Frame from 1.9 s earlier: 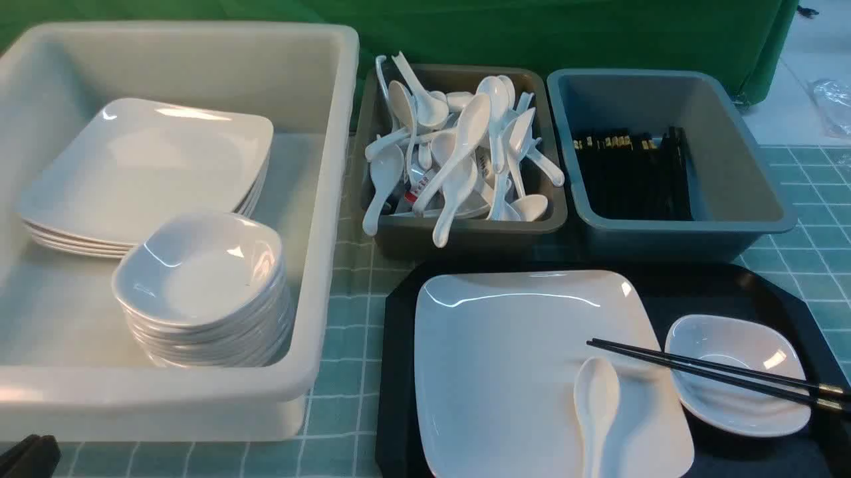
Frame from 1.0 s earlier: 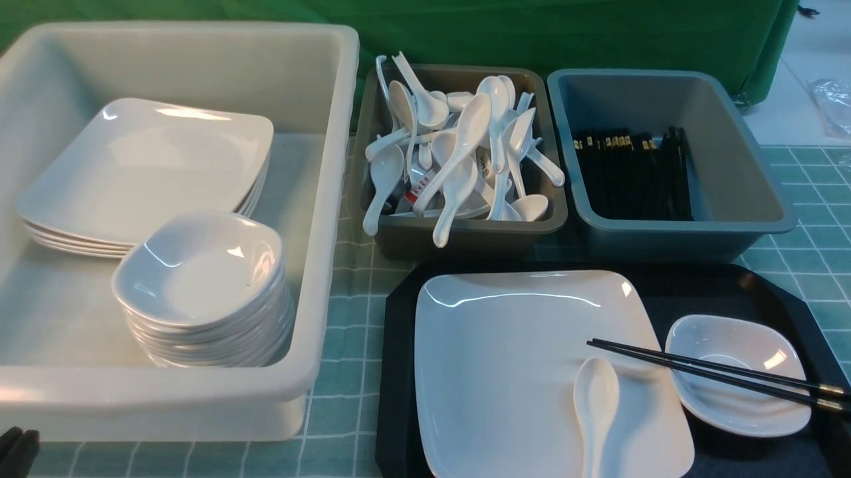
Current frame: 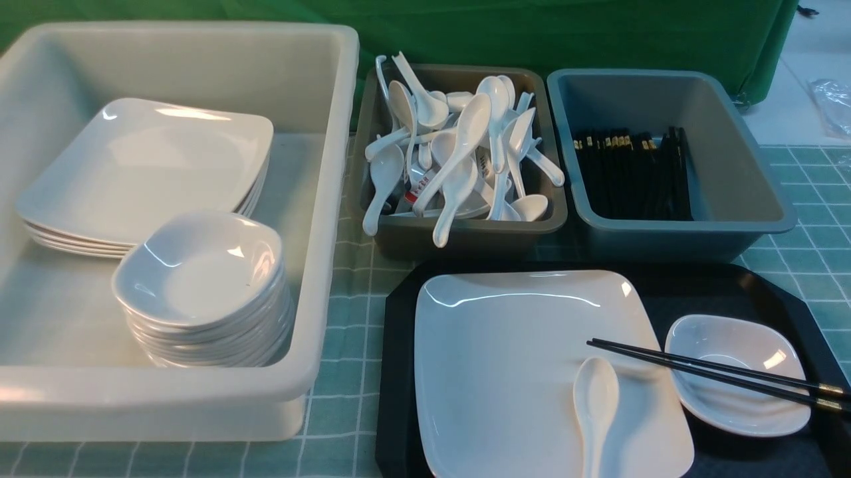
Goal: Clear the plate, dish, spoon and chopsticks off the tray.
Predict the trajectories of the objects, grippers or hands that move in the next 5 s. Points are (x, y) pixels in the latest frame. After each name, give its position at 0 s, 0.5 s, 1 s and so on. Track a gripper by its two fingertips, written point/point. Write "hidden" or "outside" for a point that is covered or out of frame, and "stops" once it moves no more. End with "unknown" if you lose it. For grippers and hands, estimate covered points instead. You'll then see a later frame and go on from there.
black chopsticks: (725, 374) (725, 374) (725, 374) (725, 374) (724, 369) (723, 364) (734, 361) (714, 122) (652, 174) stops
robot's left gripper: outside (290, 330)/(292, 331) (313, 348)/(314, 349) (345, 393)/(346, 395) (299, 387)/(300, 389) (298, 387)/(299, 389) (296, 386)/(297, 389) (281, 281)/(283, 283) (274, 252)/(276, 254) (273, 273)/(275, 275) (275, 291)/(276, 294)
robot's right gripper: outside outside outside (802, 394)/(822, 374) (747, 393)/(773, 353) (730, 396)/(747, 357) (744, 389)/(747, 378) (692, 121)/(705, 115) (637, 112)/(670, 114) (717, 149)/(745, 142) (752, 434)/(772, 396)

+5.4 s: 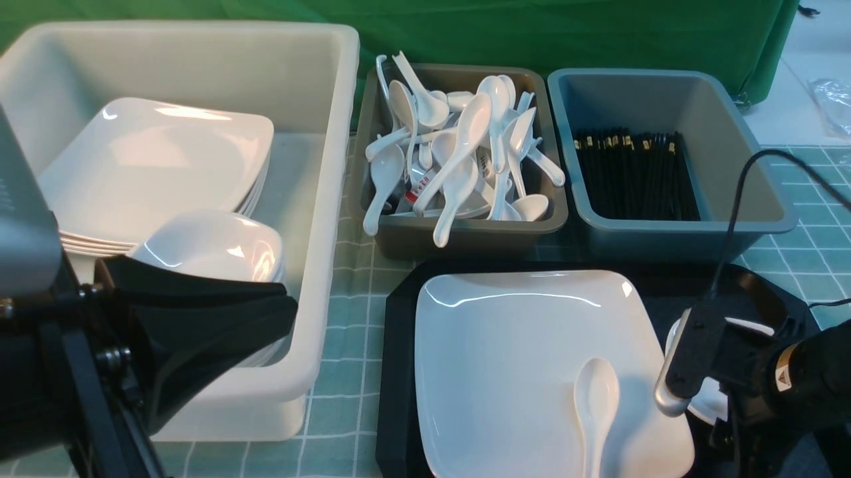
small white dish: (735, 372) (730, 367) (663, 237) (478, 218) (267, 235) (197, 250) (197, 262) stops
white soup spoon: (596, 418) (596, 418) (596, 418) (596, 418) (596, 418) (596, 418) (596, 418) (596, 418) (596, 418) (583, 419) (550, 372)
robot's left gripper: (278, 306)/(280, 309) (279, 311)/(280, 313) (266, 303)/(268, 306) outside outside outside outside (207, 367)/(209, 369) (294, 372)/(296, 374) (295, 380)/(296, 382) (268, 377)/(270, 380)
robot's right gripper: (717, 440)/(731, 391) (712, 423)/(716, 403) (687, 305)/(692, 299) (261, 185)/(265, 178) (184, 264)/(188, 255) (159, 308)/(189, 247) (293, 201)/(314, 174) (672, 381)/(704, 364) outside/(627, 473) (555, 473)/(593, 469) (560, 439)/(574, 434)

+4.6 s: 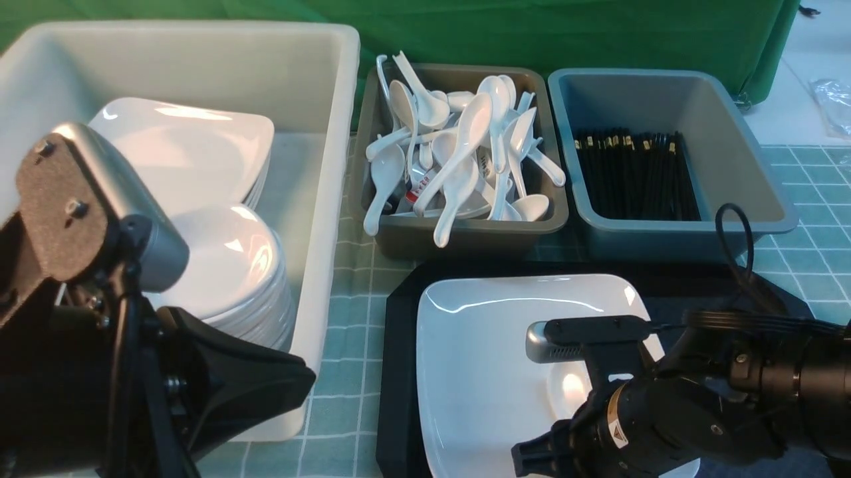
white soup spoon: (580, 420) (543, 360) (535, 100) (473, 113) (449, 117) stops
white square plate: (553, 382) (553, 382) (553, 382) (553, 382) (553, 382) (553, 382) (553, 382) (553, 382) (550, 372) (551, 376) (561, 327)
robot's left gripper: (295, 380)/(296, 382) (251, 374)/(253, 377) (212, 343)/(214, 346) (210, 321)/(212, 323) (216, 297)/(218, 299) (423, 406)/(424, 408) (463, 460)/outside (467, 452)/outside (472, 454)/outside (517, 457)/(516, 460) (529, 387)/(528, 393)
robot's right gripper: (557, 472)/(588, 467) (553, 395)/(567, 390) (535, 134)/(548, 133) (460, 77)/(482, 77) (524, 53)/(551, 44) (811, 123)/(814, 122) outside outside outside outside outside

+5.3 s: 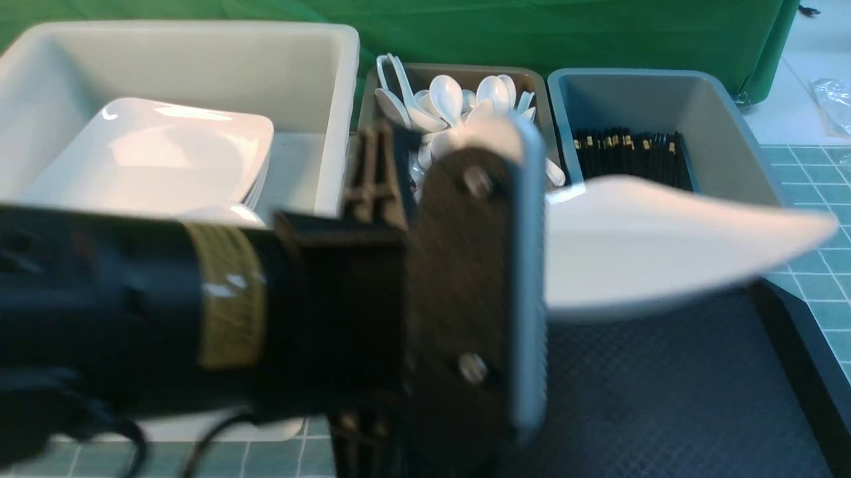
white square plate: (572, 248) (219, 24) (129, 118) (130, 150) (138, 159) (146, 169) stops
robot's left gripper: (506, 300)/(506, 307) (193, 75)/(195, 81) (140, 137)/(142, 141) (158, 168)/(160, 171) (159, 159)/(174, 192) (140, 129)/(168, 177) (84, 37)/(91, 41) outside (13, 315)/(15, 316) stops

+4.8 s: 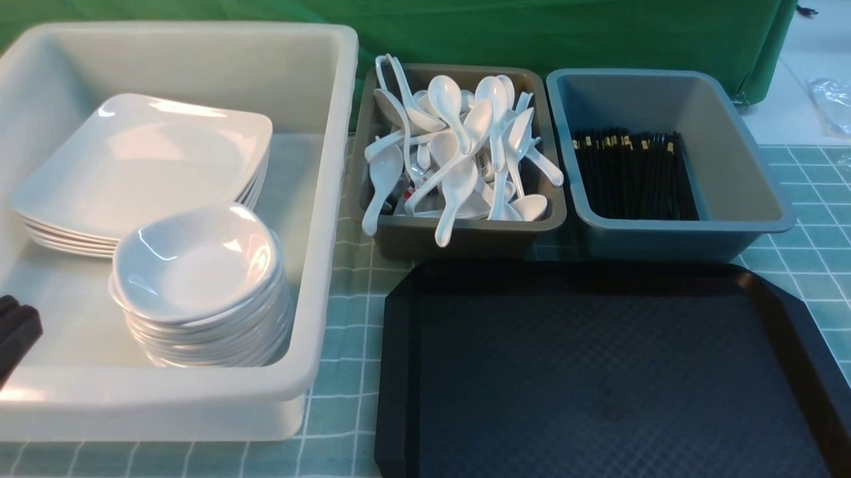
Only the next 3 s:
robot's left gripper: (15, 318)/(17, 319) (15, 318)/(17, 319) (15, 318)/(17, 319) (16, 320)/(18, 322) outside outside outside

